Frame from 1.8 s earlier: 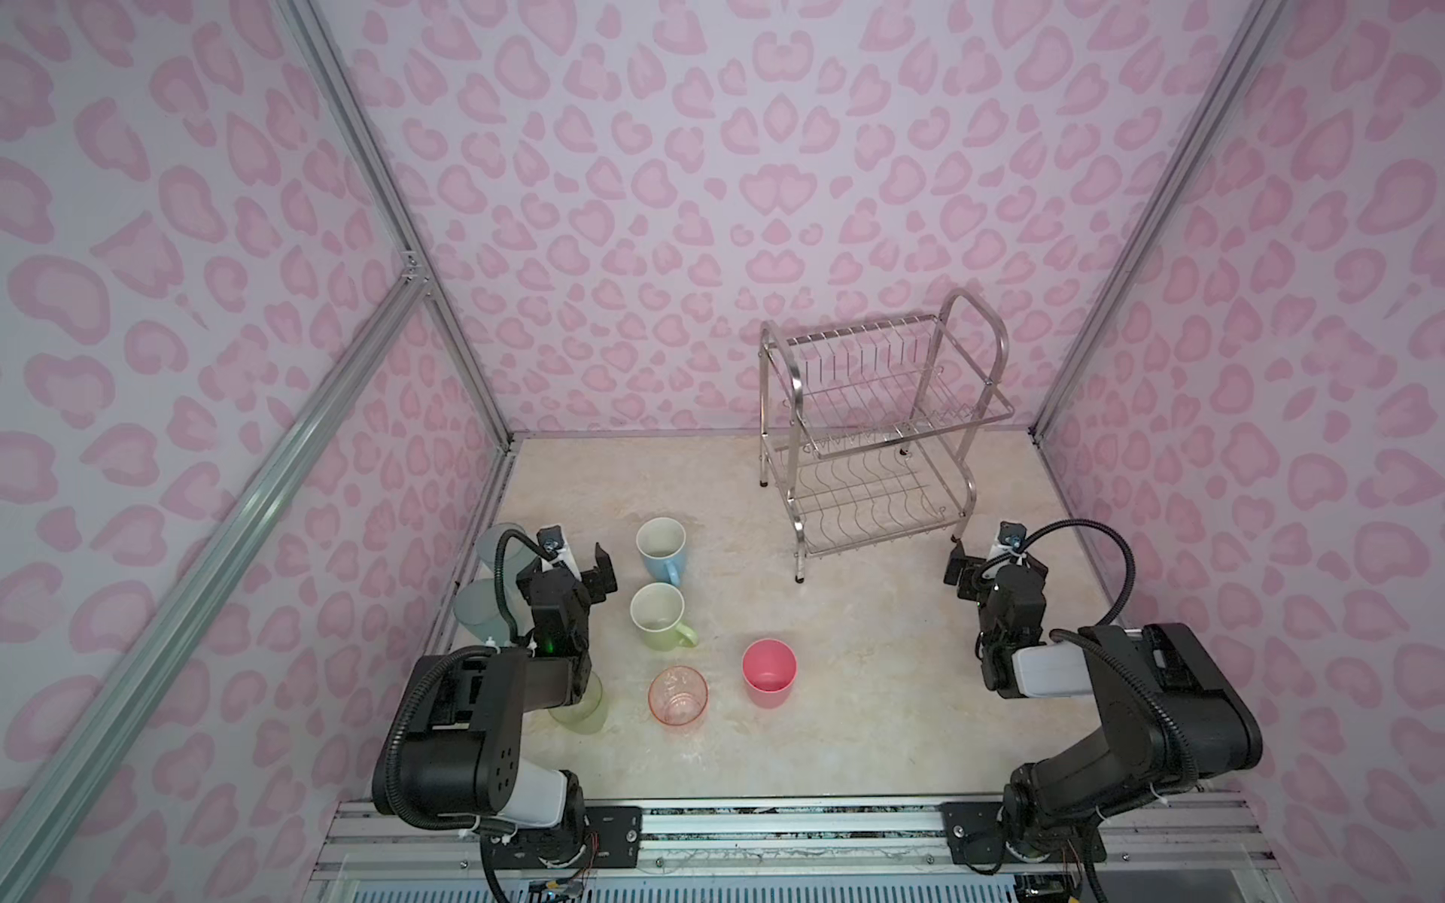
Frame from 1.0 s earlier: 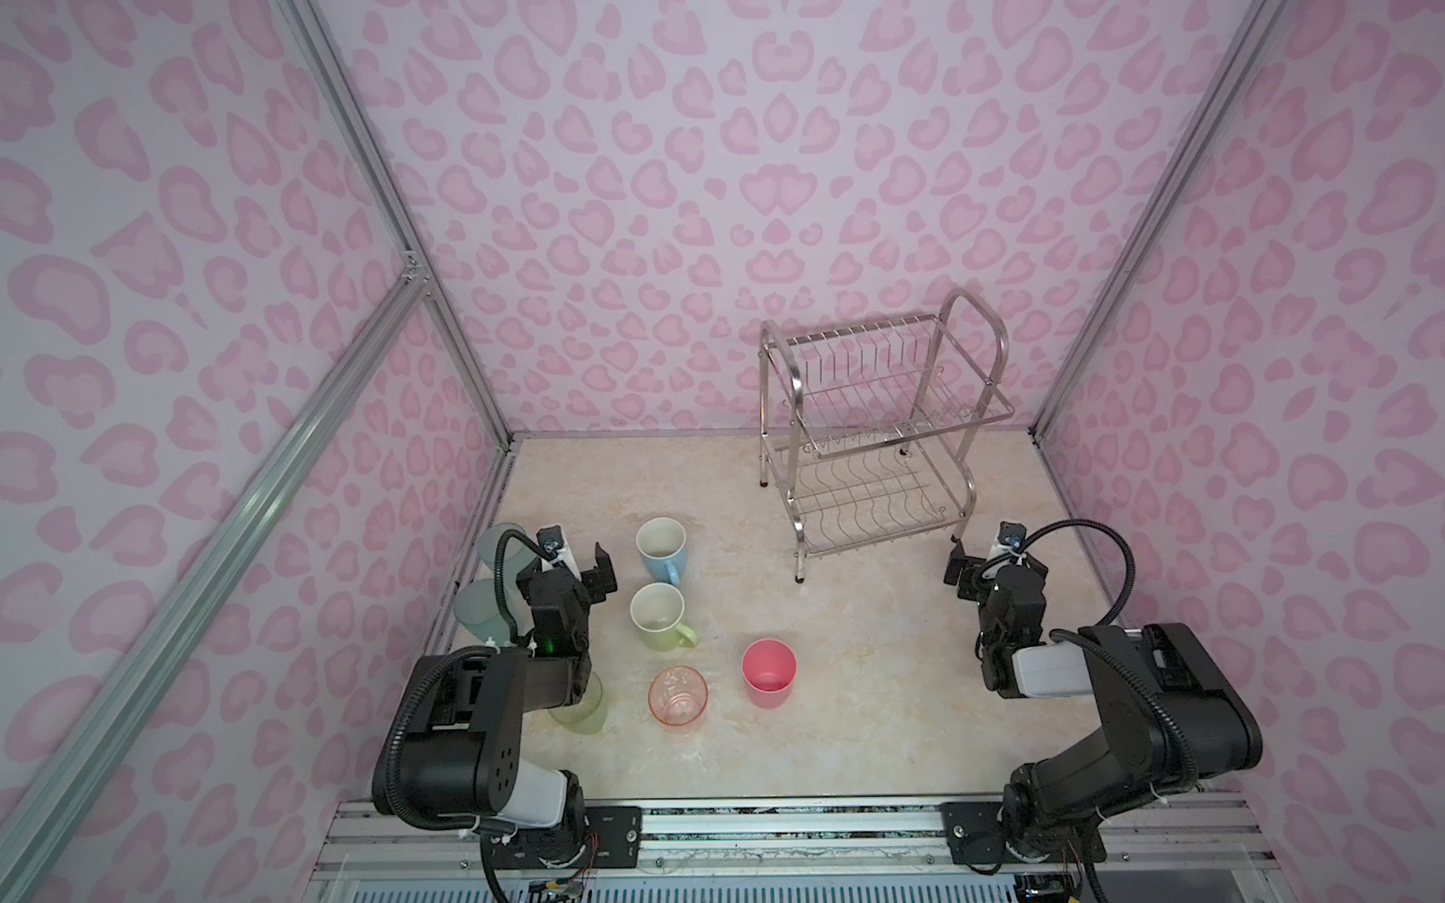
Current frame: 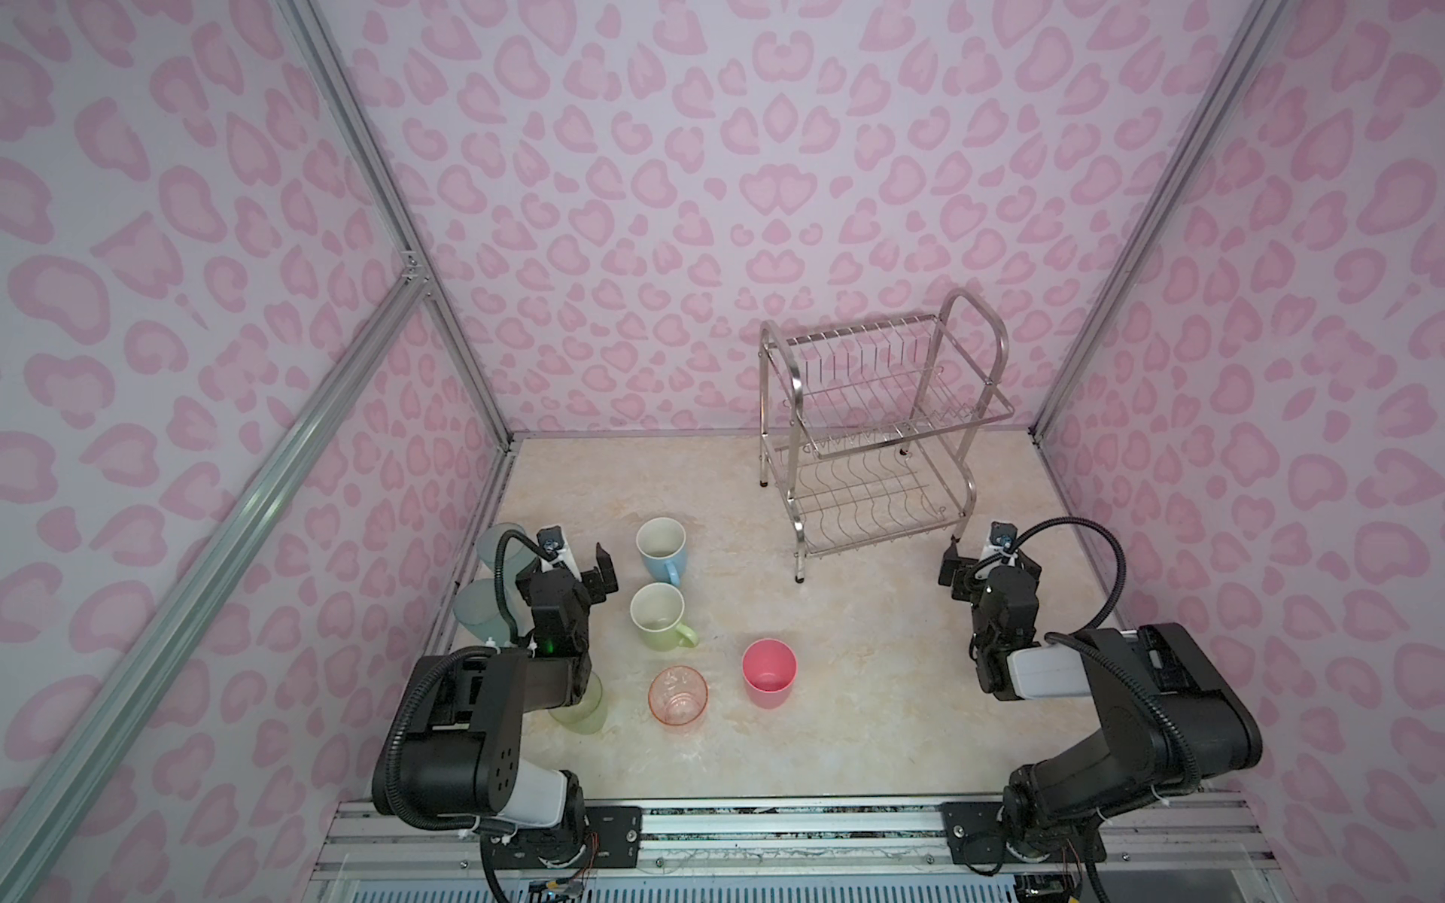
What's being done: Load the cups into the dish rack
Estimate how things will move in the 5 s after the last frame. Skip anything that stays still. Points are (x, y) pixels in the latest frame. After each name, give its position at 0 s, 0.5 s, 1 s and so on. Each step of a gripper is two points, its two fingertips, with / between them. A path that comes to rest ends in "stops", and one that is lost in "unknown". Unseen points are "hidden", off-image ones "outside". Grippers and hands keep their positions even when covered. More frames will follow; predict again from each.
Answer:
two-tier metal dish rack: (876, 429) (876, 429) (876, 429) (876, 429) (876, 429) (873, 428) (839, 423) (804, 420) stops
robot's left gripper: (542, 559)/(599, 547) (543, 548)/(602, 537) (522, 526)/(581, 507) (593, 467)/(651, 463) (706, 474)/(755, 491) (735, 477)/(781, 494) (730, 460)/(776, 471) (679, 454)/(727, 456) (659, 475)/(709, 475) (611, 521)/(658, 514) (609, 551)/(641, 542)
robot's right gripper: (956, 545)/(1015, 553) (960, 540)/(1020, 549) (973, 536)/(1035, 549) (1032, 499)/(1091, 531) (1026, 492)/(1073, 523) (978, 497)/(1020, 522) (939, 503)/(981, 525) (891, 499)/(933, 516) (906, 508)/(951, 524) (888, 529)/(934, 540) (865, 541)/(911, 546)

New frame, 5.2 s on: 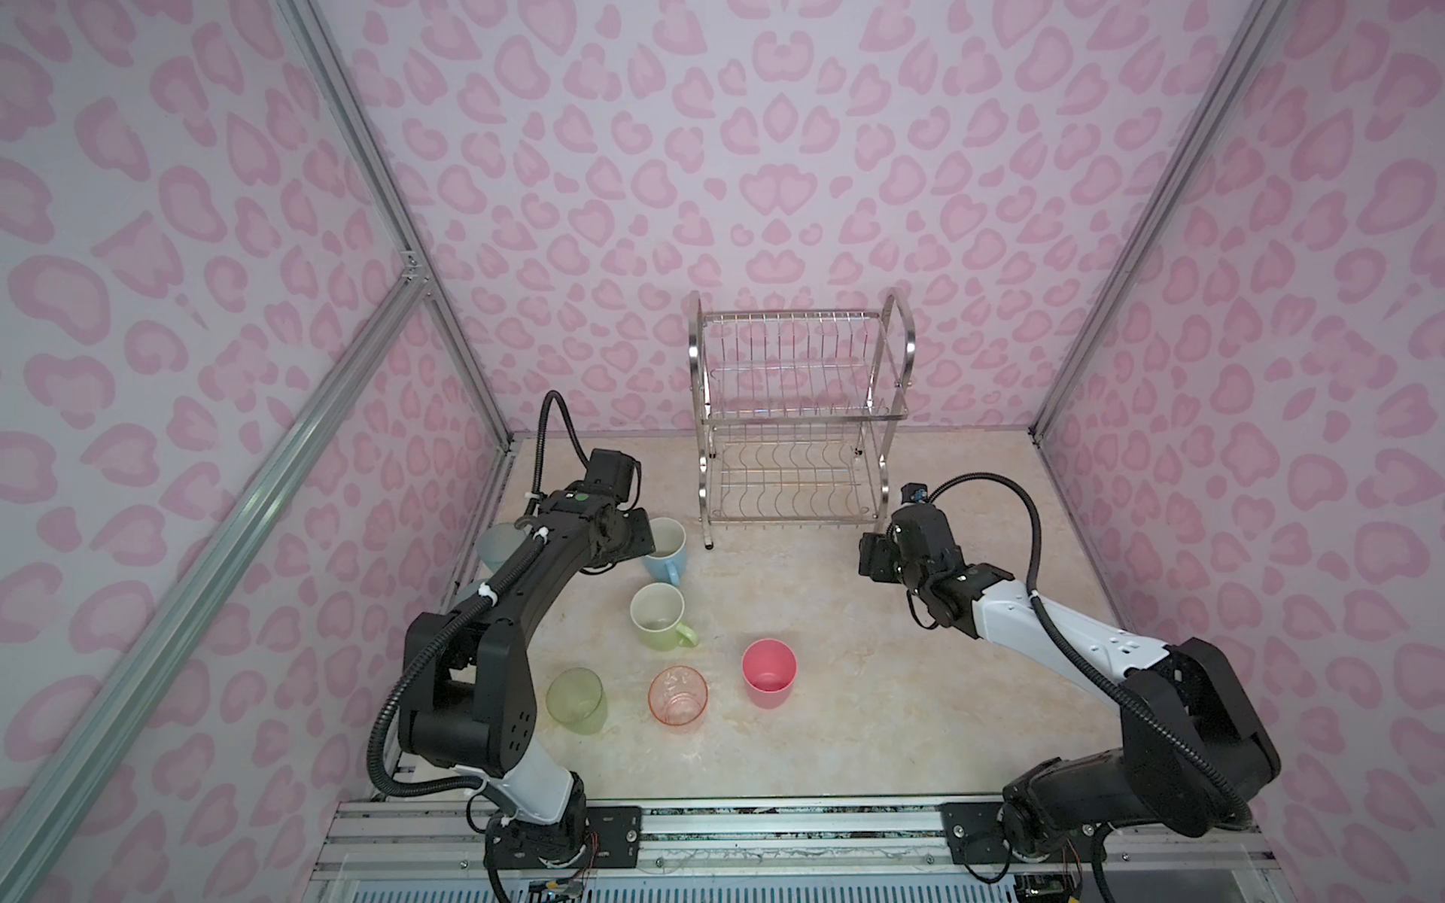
light blue mug: (662, 549) (662, 549) (662, 550) (662, 551) (663, 542) (666, 526) (683, 520) (695, 506) (702, 490) stops
robot's left gripper: (614, 550)/(645, 541) (625, 546)/(647, 540) (636, 553)/(649, 549) (639, 552)/(644, 550) (640, 544)/(644, 543) (643, 530)/(647, 528) (658, 527)/(662, 525) (675, 519)/(677, 516) (686, 506)/(687, 503) stops
robot's right gripper: (862, 544)/(908, 547) (859, 542)/(906, 543) (863, 540)/(909, 542) (868, 537)/(915, 539) (870, 532)/(917, 535) (869, 529)/(916, 534) (809, 524)/(851, 529) (759, 509)/(787, 526) (737, 516)/(749, 540) (725, 506)/(730, 528) (712, 514)/(714, 526)

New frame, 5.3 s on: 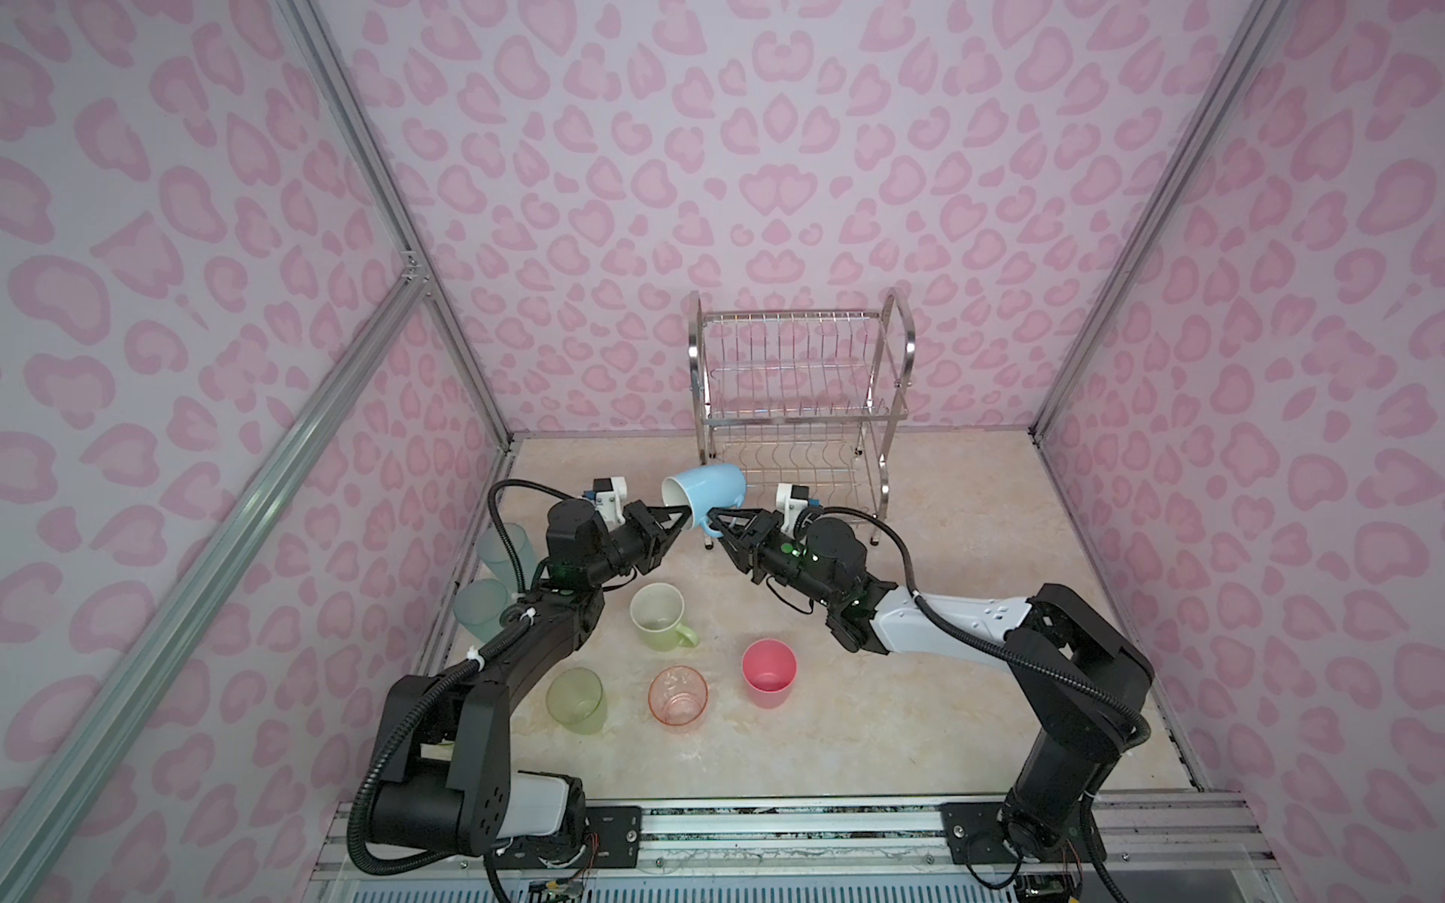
light blue mug: (707, 492) (707, 483) (723, 489) (743, 499) (761, 483) (790, 467) (805, 462) (820, 457) (835, 451) stops
robot's left gripper: (691, 514)/(692, 511) (695, 506)/(696, 504) (699, 524)/(708, 505) (690, 533)/(705, 512) (674, 543)/(696, 523) stops
robot's right gripper: (712, 511)/(713, 522) (720, 508)/(720, 512) (729, 510)/(730, 514) (752, 517)/(755, 520) (764, 507)/(768, 508) (792, 492)/(797, 492) (820, 482)/(826, 481) (828, 475)/(834, 475) (833, 467)/(838, 466) (832, 456)/(837, 455) (835, 451)/(841, 451)

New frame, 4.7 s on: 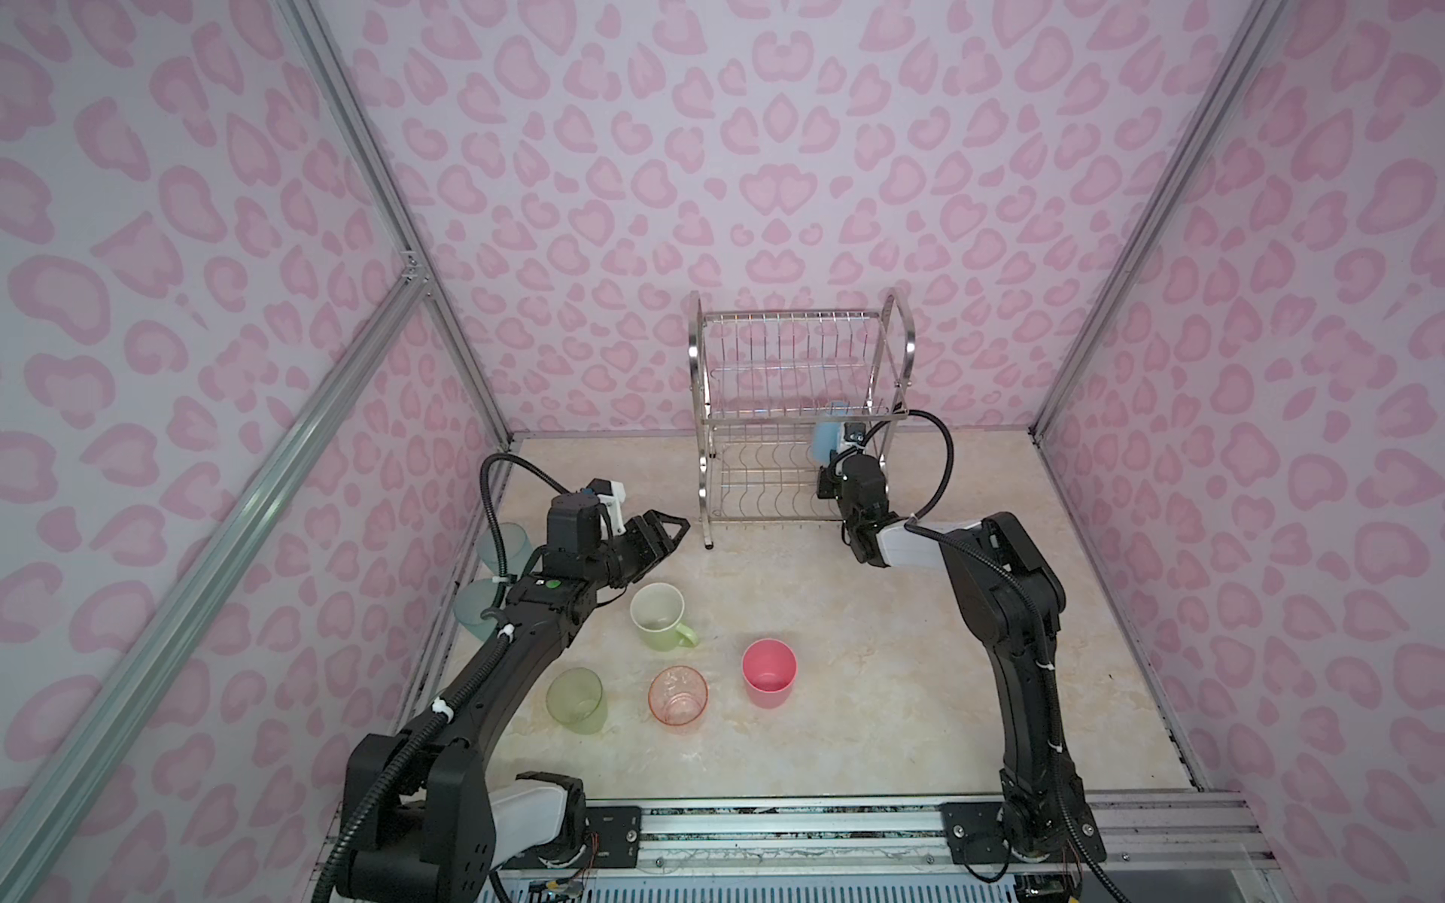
robot's left gripper: (665, 544)/(687, 524) (664, 545)/(687, 525) (663, 547)/(685, 527) (661, 549)/(685, 529) (658, 554)/(686, 530) (650, 563)/(680, 540) (631, 575)/(662, 553) (622, 603)/(649, 579) (622, 620)/(643, 596) (636, 627)/(652, 610) (643, 639)/(653, 627)
robot's right gripper: (833, 452)/(838, 452) (835, 452)/(842, 452) (833, 450)/(846, 450) (826, 453)/(854, 454) (827, 462)/(863, 466) (813, 468)/(848, 470) (788, 483)/(822, 480) (780, 499)/(814, 493) (783, 515)/(817, 508) stops

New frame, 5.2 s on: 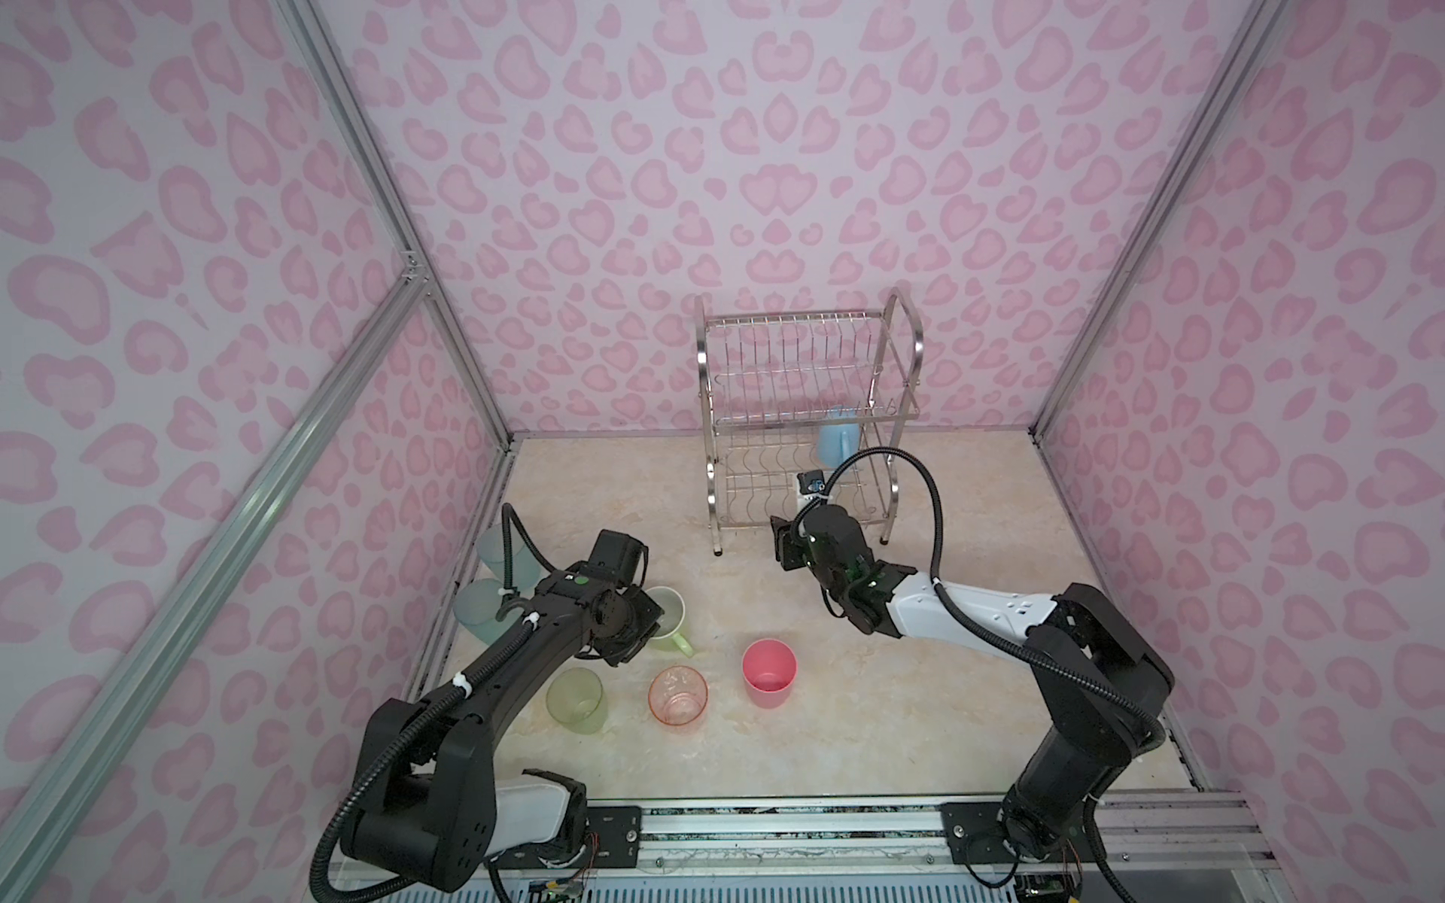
light green mug: (659, 619) (657, 611) (662, 579) (670, 537) (679, 498) (684, 485) stops
robot's left gripper: (645, 641)/(652, 632) (644, 634)/(648, 629) (639, 606)/(643, 602) (663, 554)/(666, 549) (670, 517)/(672, 513) (678, 506)/(679, 502) (681, 504)/(682, 500) (683, 502)/(683, 498) (681, 501)/(681, 497) (681, 493)/(682, 489) (689, 510)/(692, 493)
robot's right gripper: (772, 519)/(806, 512) (773, 515)/(807, 508) (765, 512)/(800, 508) (752, 496)/(779, 504) (740, 498)/(756, 514) (723, 501)/(734, 517) (704, 501)/(711, 513) (694, 498)/(700, 508) (693, 497)/(696, 503) (696, 495)/(697, 498) (707, 501)/(709, 503)

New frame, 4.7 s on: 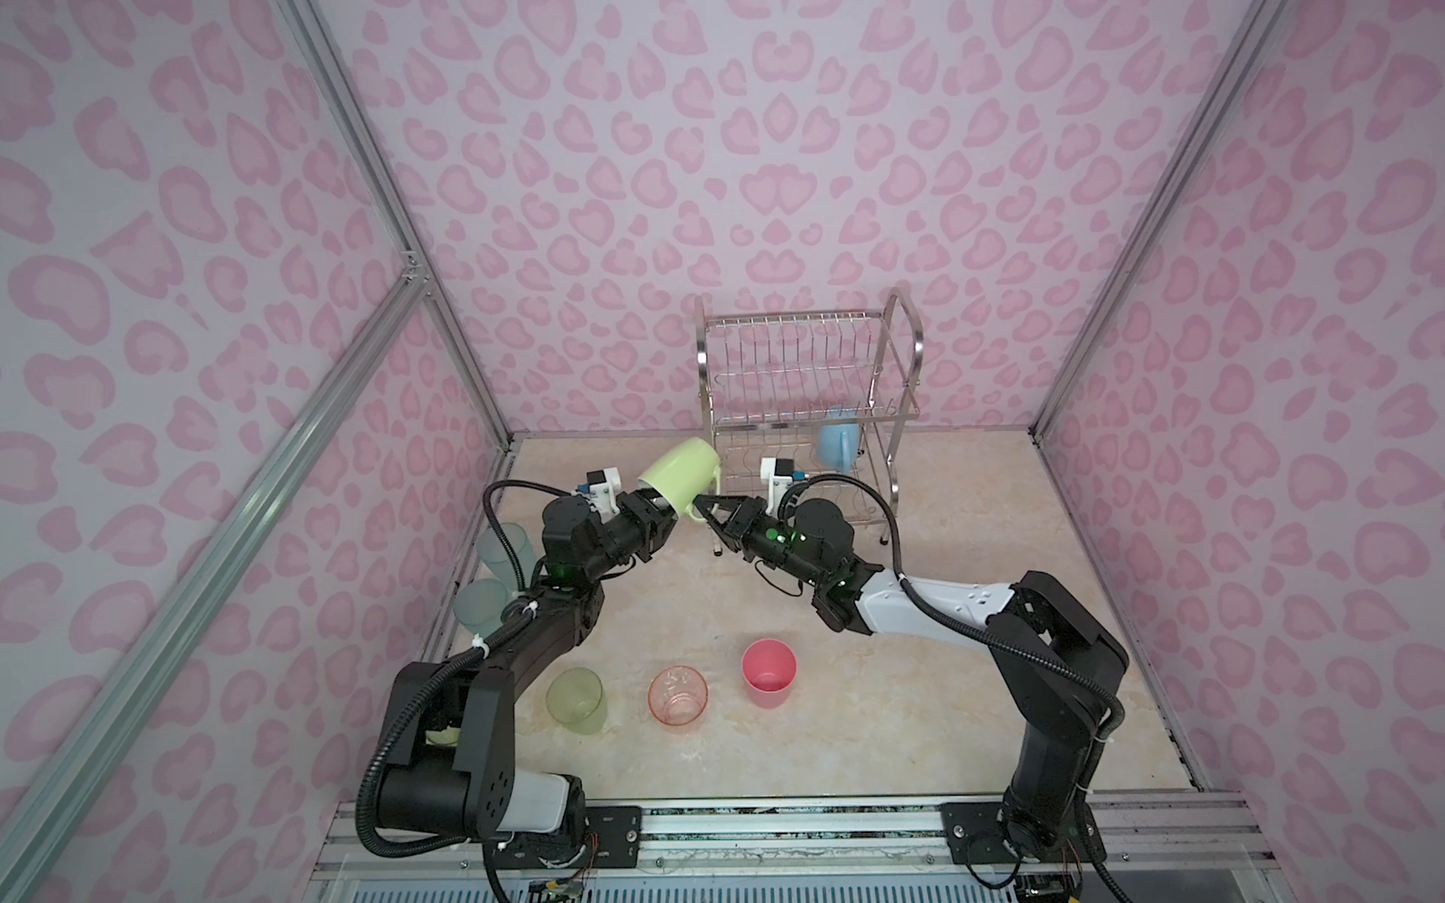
light green mug: (682, 476) (703, 480) (734, 486) (762, 492) (775, 482) (788, 472) (791, 461) (785, 444) stops
robot's left gripper: (686, 502)/(687, 491) (689, 516)/(693, 495) (682, 532)/(693, 507) (674, 543)/(691, 518) (662, 549)/(695, 521) (663, 551)/(697, 524) (647, 552)/(688, 530) (643, 568)/(688, 547) (646, 576)/(691, 555) stops
robot's right gripper: (699, 498)/(700, 501) (718, 503)/(720, 505) (745, 509)/(748, 510) (777, 520)/(781, 520) (812, 515)/(816, 514) (807, 503)/(811, 502) (798, 480)/(803, 478) (791, 461)/(796, 460) (789, 446)/(794, 445) stops

